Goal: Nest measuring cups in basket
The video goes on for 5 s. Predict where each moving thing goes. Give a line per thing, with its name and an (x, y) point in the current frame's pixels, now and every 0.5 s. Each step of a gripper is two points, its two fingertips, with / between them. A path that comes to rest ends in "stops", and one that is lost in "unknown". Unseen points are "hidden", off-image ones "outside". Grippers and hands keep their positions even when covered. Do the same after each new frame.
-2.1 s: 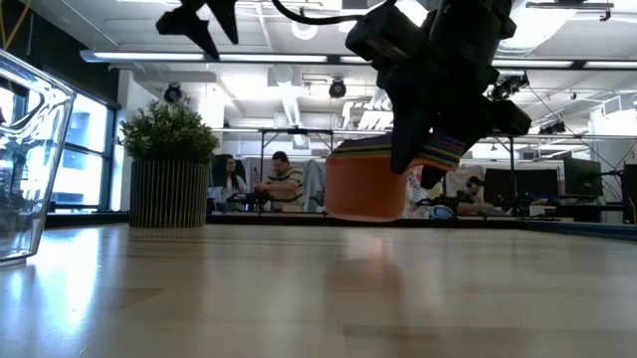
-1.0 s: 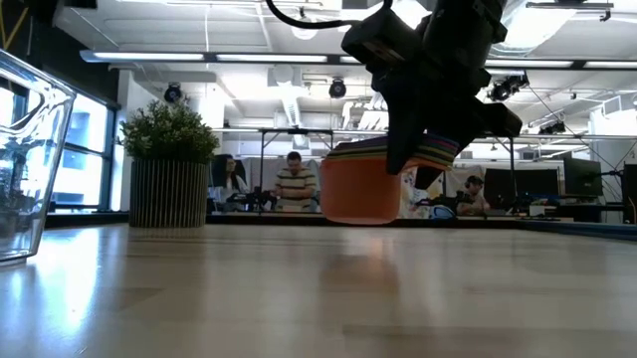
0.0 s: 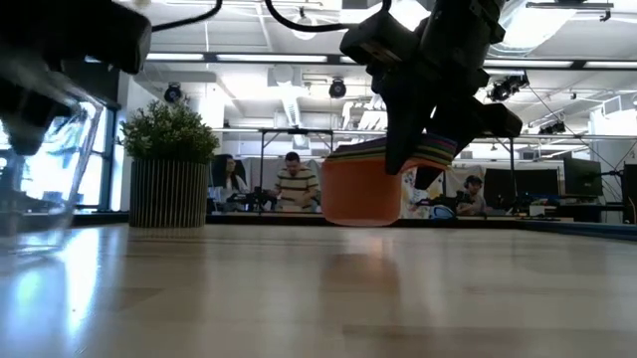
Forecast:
stack of colorful measuring cups: (374, 180) (373, 180) (372, 179) (371, 179) (369, 177) (343, 146) (305, 98) (274, 64) (253, 37) (234, 10) (179, 1)
clear plastic basket: (10, 154) (31, 159) (52, 164) (80, 173) (95, 179) stops
robot's left gripper: (19, 151)/outside (27, 170)/(2, 134) (109, 194)/(101, 169) (167, 191)/(165, 167) (187, 162)/(186, 129) (196, 104)/(191, 73) (189, 26)/outside outside outside outside outside
robot's right gripper: (396, 176)/(416, 186) (396, 176)/(416, 185) (394, 176)/(414, 185) (390, 175)/(410, 184) (388, 175)/(409, 184) (357, 141)/(377, 152) (319, 98)/(337, 111) (286, 60)/(301, 75) (244, 7)/(256, 27) outside/(242, 1) outside

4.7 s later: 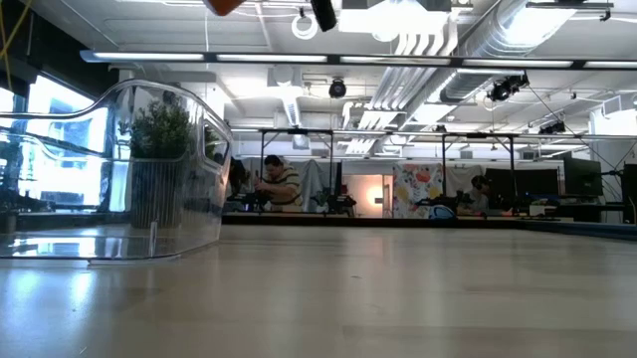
stack of colorful measuring cups: (227, 0) (147, 2) (90, 58) (90, 88) (108, 93) (117, 99) (119, 101) (122, 108) (123, 109) (123, 116) (123, 121)
clear plastic basket: (95, 179) (95, 179) (95, 179) (95, 179) (95, 179) (95, 179) (95, 179) (95, 179) (113, 177) (137, 176) (141, 176)
robot's left gripper: outside (112, 2)/outside (101, 14)/outside (103, 15)/outside (28, 35)/(36, 8) outside outside outside outside outside outside/(3, 148)
robot's right gripper: outside outside/(163, 1) (105, 54)/(128, 78) (109, 95)/(131, 115) (121, 84)/(143, 104) (137, 99)/(159, 118) (136, 98)/(158, 117) (138, 99)/(160, 118) (142, 103)/(165, 122) (149, 106)/(173, 127) (155, 109)/(180, 130)

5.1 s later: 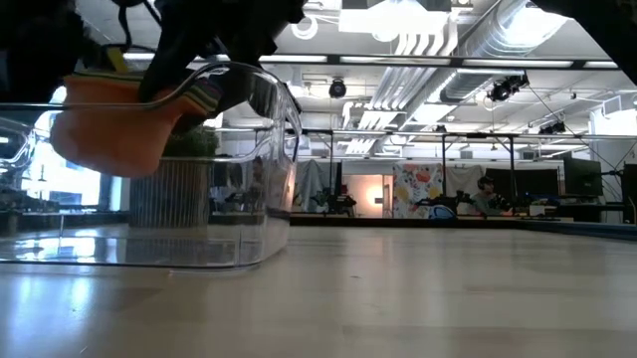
stack of colorful measuring cups: (122, 121) (128, 137) (133, 153) (139, 168) (145, 183) (147, 195) stops
robot's left gripper: outside/(17, 135) (102, 71)/(117, 55) (141, 38)/(155, 17) (144, 36)/(158, 15) (144, 36)/(158, 15) (145, 31)/(153, 8) outside (141, 1)/outside (145, 47)/(124, 17) (154, 107)/(148, 83) (158, 112)/(156, 94)
robot's right gripper: (152, 106)/(177, 128) (152, 107)/(173, 126) (171, 129)/(185, 145) (208, 168)/(219, 178) (204, 164)/(221, 180) (189, 87)/(211, 113) outside outside outside outside outside

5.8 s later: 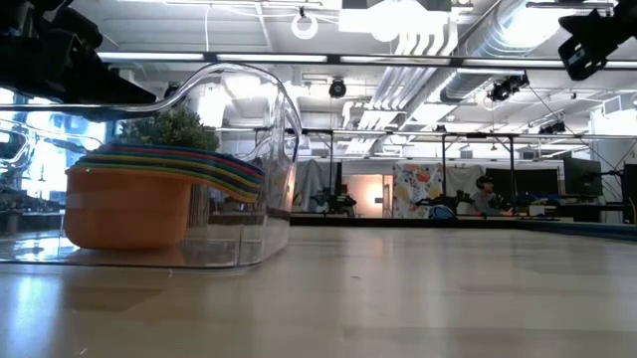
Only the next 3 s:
robot's right gripper: outside/(561, 23) (565, 69)/(539, 98) (563, 93)/(539, 116) stops

